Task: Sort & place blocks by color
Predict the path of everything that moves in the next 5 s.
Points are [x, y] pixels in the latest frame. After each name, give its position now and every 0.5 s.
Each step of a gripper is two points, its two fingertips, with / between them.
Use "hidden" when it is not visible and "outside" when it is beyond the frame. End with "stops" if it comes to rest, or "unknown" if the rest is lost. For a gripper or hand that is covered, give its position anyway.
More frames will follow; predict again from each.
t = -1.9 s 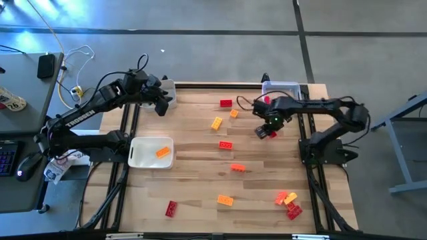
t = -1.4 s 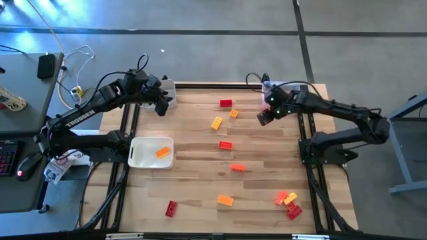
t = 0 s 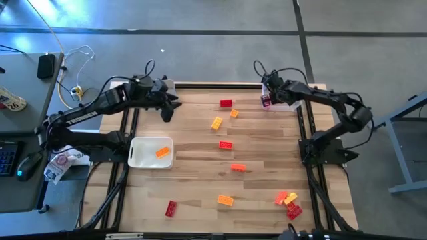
robot's left gripper: [179, 99]/[182, 104] [191, 108]/[194, 113] [200, 113]/[203, 118] [204, 114]/[208, 119] [210, 115]/[214, 121] [211, 120]/[216, 125] [212, 122]/[216, 127] [212, 122]/[217, 127] [214, 123]/[218, 129] [213, 123]/[217, 128] [217, 124]/[219, 129]
robot's right gripper: [275, 98]/[279, 96] [272, 101]/[277, 100] [271, 102]/[278, 100] [267, 99]/[275, 96] [262, 101]/[269, 98] [260, 101]/[268, 98] stops

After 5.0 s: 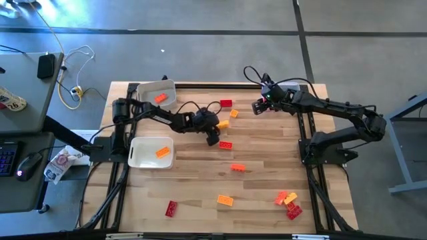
long yellow block: [222, 125] [221, 124] [220, 123] [208, 128] [191, 134] [171, 141] [159, 143] [153, 144] [152, 145] hidden hidden
robot's left gripper: [217, 124]/[219, 129] [220, 126]/[221, 128] [216, 124]/[217, 127] [206, 128]/[207, 130] [181, 135]/[182, 138] [166, 143]/[167, 146] [152, 146]/[153, 148] [148, 149]/[149, 152] [147, 148]/[149, 150] [147, 146]/[150, 151] [147, 148]/[151, 154]
robot's right gripper: [258, 102]/[266, 99] [258, 103]/[266, 100] [250, 113]/[257, 108] [244, 126]/[249, 121] [239, 134]/[243, 128] [238, 139]/[242, 131] [229, 146]/[232, 137] [224, 150]/[226, 140] stops

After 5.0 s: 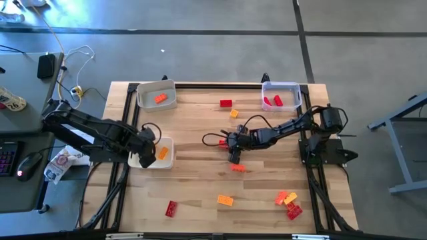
bright red block: [225, 144] [220, 143] [204, 141] [197, 140] [197, 139] [197, 137] [195, 136] [193, 133] [184, 119] [177, 105] hidden
robot's left gripper: [147, 148]/[151, 154] [164, 148]/[165, 154] [172, 139]/[173, 148] [182, 135]/[183, 146] [189, 132]/[190, 143] [190, 131]/[190, 142] [193, 131]/[193, 140] [192, 133]/[193, 138] [182, 115]/[183, 120] [170, 98]/[172, 101] [162, 95]/[166, 98]
robot's right gripper: [227, 148]/[228, 143] [220, 147]/[221, 143] [206, 146]/[207, 141] [198, 143]/[199, 138] [199, 144]/[199, 139] [199, 140]/[200, 135] [196, 141]/[197, 135] [197, 141]/[198, 132] [200, 133]/[203, 124] [215, 122]/[218, 113] [227, 114]/[230, 106]

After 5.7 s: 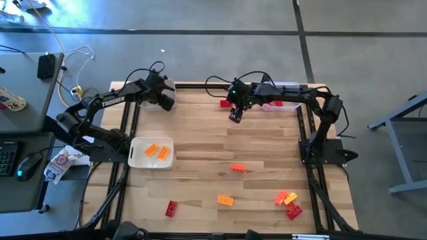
small yellow block: hidden hidden hidden hidden hidden [220, 124] [210, 128] [205, 126] hidden [201, 123] [198, 123]
robot's left gripper: [160, 98]/[165, 100] [159, 95]/[166, 100] [162, 93]/[168, 97] [167, 95]/[173, 99] [170, 97]/[175, 102] [179, 108]/[183, 114] [187, 115]/[189, 122] [194, 119]/[199, 123] [199, 119]/[203, 123] [201, 117]/[204, 120] [200, 116]/[201, 118]
robot's right gripper: [232, 112]/[235, 105] [234, 116]/[237, 109] [232, 115]/[235, 108] [233, 117]/[236, 111] [231, 119]/[232, 115] [220, 128]/[221, 124] [209, 134]/[210, 129] [204, 127]/[205, 123] [200, 125]/[200, 120] [201, 122]/[202, 118] [200, 125]/[202, 115]

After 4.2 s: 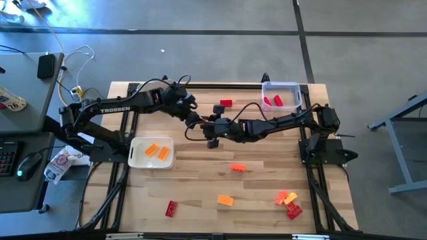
small yellow block: hidden [201, 123] [196, 123] [193, 123] hidden hidden hidden [147, 162] stops
robot's left gripper: [199, 117]/[203, 121] [202, 117]/[203, 119] [198, 116]/[199, 118] [188, 128]/[189, 131] [165, 139]/[166, 142] [156, 149]/[157, 151] [152, 151]/[154, 154] [151, 150]/[155, 156] [155, 152]/[158, 158] [162, 149]/[165, 155] [163, 146]/[166, 152]
robot's right gripper: [201, 123]/[202, 119] [201, 122]/[202, 117] [201, 125]/[202, 114] [207, 122]/[209, 112] [211, 115]/[213, 105] [216, 105]/[219, 96] [220, 99]/[224, 90] [222, 103]/[224, 94] [225, 104]/[227, 96] [227, 108]/[229, 99] [228, 106]/[229, 102]

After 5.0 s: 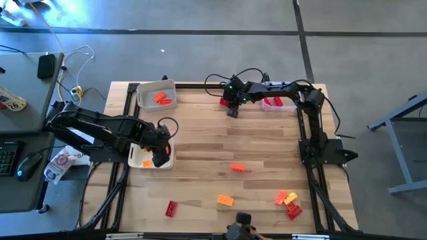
dark red block: [225, 102] [232, 100] [251, 86] hidden hidden hidden [287, 101] [288, 102] hidden hidden hidden
robot's left gripper: [163, 146]/[166, 152] [164, 141]/[167, 148] [164, 140]/[167, 147] [171, 139]/[174, 147] [184, 140]/[185, 148] [184, 146]/[184, 154] [189, 149]/[188, 157] [197, 153]/[196, 161] [209, 147]/[208, 158] [219, 150]/[218, 160] [226, 156]/[225, 166]
robot's right gripper: [228, 106]/[229, 102] [234, 104]/[235, 100] [251, 89]/[253, 85] [274, 86]/[278, 83] [284, 99]/[289, 97] [284, 97]/[289, 95] [280, 97]/[289, 94] [273, 97]/[282, 94] [256, 105]/[264, 100] [248, 107]/[255, 101] [248, 106]/[255, 101]

